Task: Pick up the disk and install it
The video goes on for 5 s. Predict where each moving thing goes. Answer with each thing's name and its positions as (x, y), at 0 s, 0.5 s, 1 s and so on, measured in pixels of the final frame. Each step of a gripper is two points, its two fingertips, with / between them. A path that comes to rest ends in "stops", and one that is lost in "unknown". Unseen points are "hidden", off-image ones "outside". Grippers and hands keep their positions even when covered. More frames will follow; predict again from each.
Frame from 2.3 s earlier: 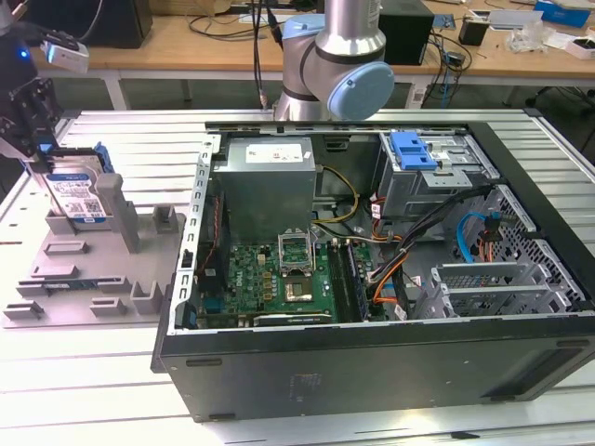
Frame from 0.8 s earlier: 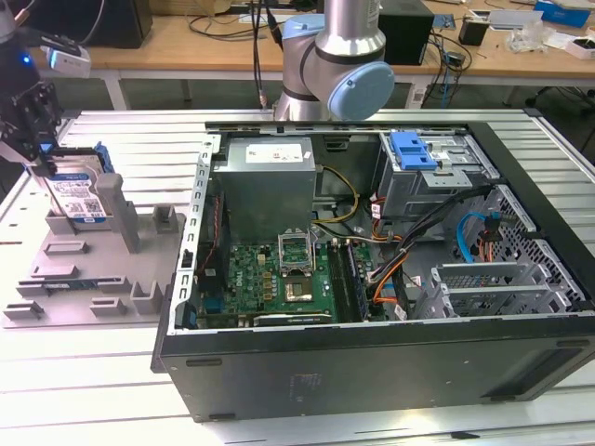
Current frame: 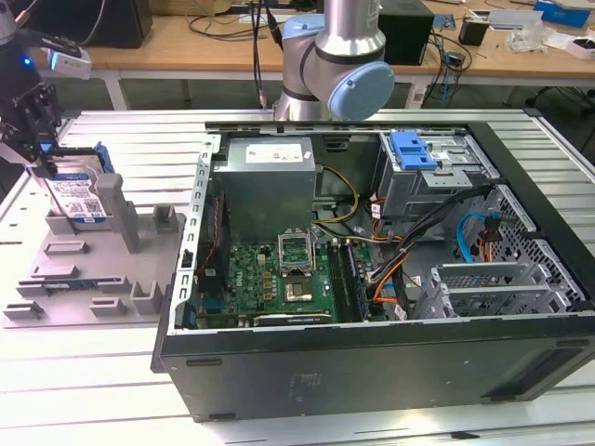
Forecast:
hard disk in blue caddy: (77, 190) (77, 190) (77, 190) (77, 190) (77, 190) (77, 190) (77, 189) (77, 189) (76, 187) (74, 184) (71, 178)
gripper: (54, 163)/(45, 178) (53, 163)/(44, 178) (53, 163)/(44, 178) (53, 164)/(44, 178) (54, 165)/(45, 179) (53, 166)/(45, 178) (53, 166)/(45, 178) (53, 165)/(45, 177) (52, 162)/(44, 175) (50, 158)/(42, 171) (47, 154)/(39, 166)

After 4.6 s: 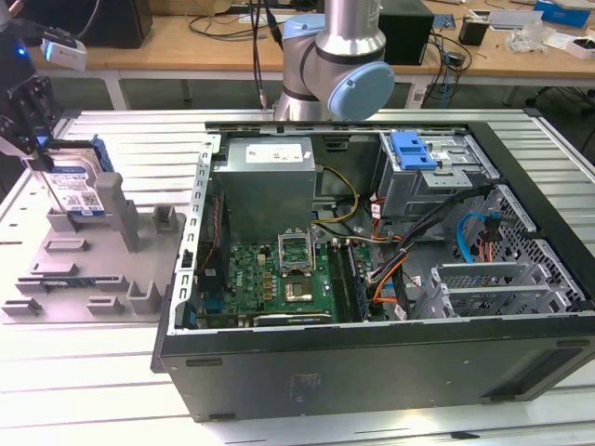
hard disk in blue caddy: (73, 183) (70, 177) (67, 171) (63, 165) (60, 157) (56, 148) (52, 137) (48, 126) (44, 116) (39, 103) (33, 90)
gripper: (49, 158)/(41, 170) (46, 153)/(38, 165) (42, 144)/(33, 157) (38, 138)/(29, 150) (34, 130)/(25, 142) (30, 122)/(20, 134) (25, 111)/(15, 123) (19, 100)/(8, 112) (11, 85)/outside (3, 70)/outside outside

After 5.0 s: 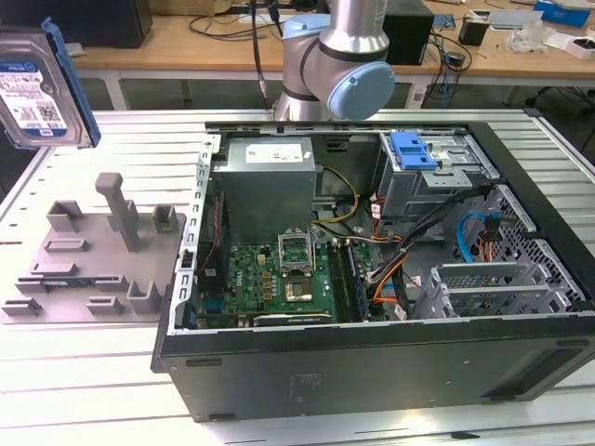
hard disk in blue caddy: (33, 90) (28, 77) (25, 69) (24, 68) (24, 68) (25, 69) (27, 71) (34, 76) (45, 82) (58, 87) (72, 93)
gripper: outside outside outside outside outside outside outside outside (4, 45)/outside (20, 51)/(7, 64) (32, 55)/(20, 68)

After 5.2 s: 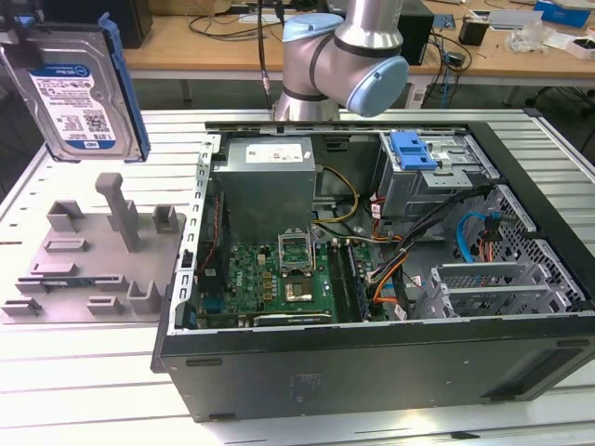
hard disk in blue caddy: (77, 95) (94, 99) (112, 103) (129, 107) (146, 111) (172, 116) (199, 121) (227, 126) (259, 133) (295, 141) (332, 149)
gripper: (38, 57)/(26, 70) (54, 61)/(42, 75) (69, 65)/(58, 78) (89, 69)/(79, 83) (111, 72)/(102, 87) (133, 75)/(125, 91) (164, 80)/(157, 96) (192, 85)/(187, 102) (222, 91)/(219, 108) (257, 97)/(255, 115) (296, 105)/(298, 124)

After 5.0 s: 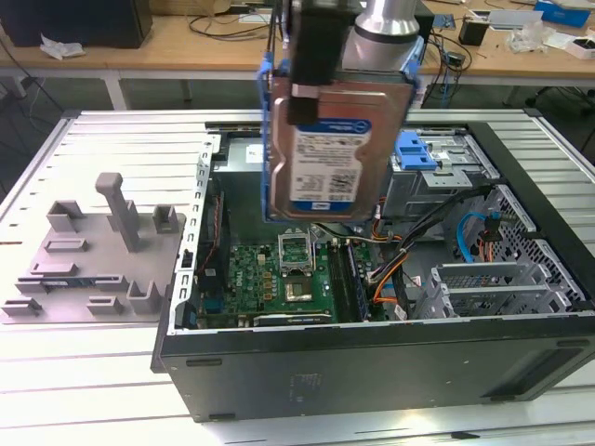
hard disk in blue caddy: (332, 149) (349, 153) (367, 157) (385, 161) (402, 165) (410, 166) (411, 166) (412, 166) (414, 167) (417, 167) (419, 168)
gripper: (296, 105)/(298, 124) (329, 111)/(332, 131) (366, 118)/(371, 139) (373, 120)/(380, 141) (374, 120)/(380, 141) (375, 120)/(381, 141) (375, 120)/(382, 141) (377, 120)/(383, 141) (381, 120)/(388, 141) stops

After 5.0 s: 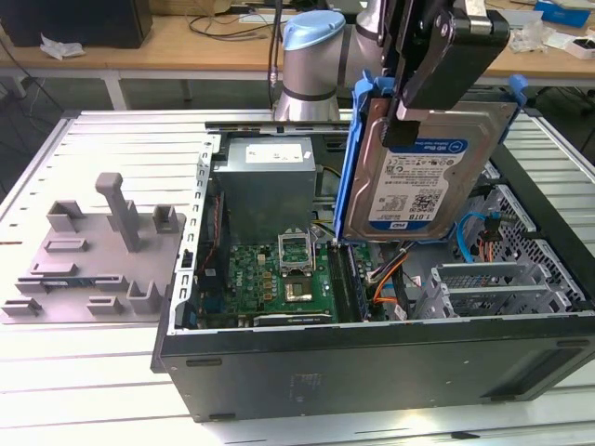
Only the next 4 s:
hard disk in blue caddy: (419, 168) (423, 169) (424, 169) (424, 168) (427, 168) (433, 168) (445, 169) (460, 170) (472, 171)
gripper: (384, 122)/(391, 144) (387, 124)/(394, 146) (388, 123)/(395, 146) (387, 122)/(395, 145) (388, 122)/(396, 145) (397, 123)/(405, 146) (410, 123)/(419, 147) (427, 124)/(437, 148) (449, 126)/(460, 150)

